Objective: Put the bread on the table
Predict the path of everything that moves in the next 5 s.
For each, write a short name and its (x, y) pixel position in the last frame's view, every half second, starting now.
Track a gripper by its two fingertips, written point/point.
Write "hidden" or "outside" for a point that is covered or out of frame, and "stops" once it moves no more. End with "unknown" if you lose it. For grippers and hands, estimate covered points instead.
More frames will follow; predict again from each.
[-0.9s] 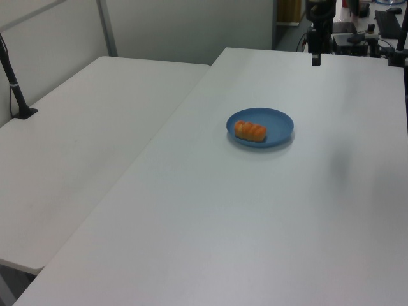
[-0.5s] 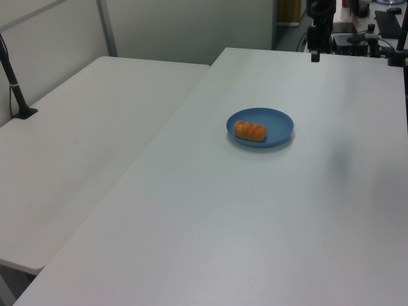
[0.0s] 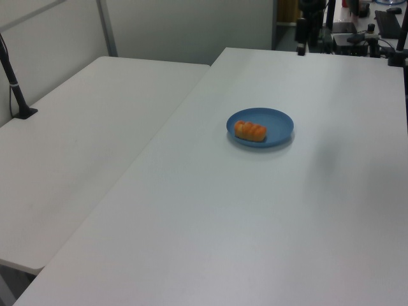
orange-brown bread roll: (250, 131) (250, 131) (250, 131) (250, 131) (249, 131) (255, 116) (280, 79) (307, 78) (327, 106) (335, 126) (338, 134)
gripper: (313, 47)/(302, 56) (285, 65)/(274, 72) (265, 91)/(254, 101) (255, 111)/(244, 122) (254, 130)/(246, 140) (248, 121)/(246, 123) (276, 77)/(275, 79) (310, 78)/(308, 80) (330, 111)/(330, 113) (337, 131)/(337, 132) (339, 135)/(339, 144)

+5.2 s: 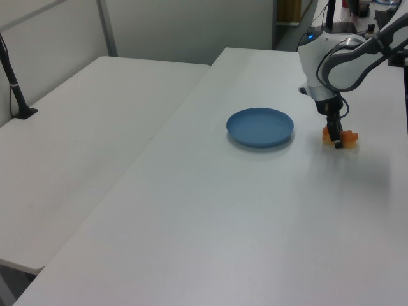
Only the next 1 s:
gripper: (339, 133)/(339, 147) (325, 113)/(322, 129) (312, 57)/(301, 70)

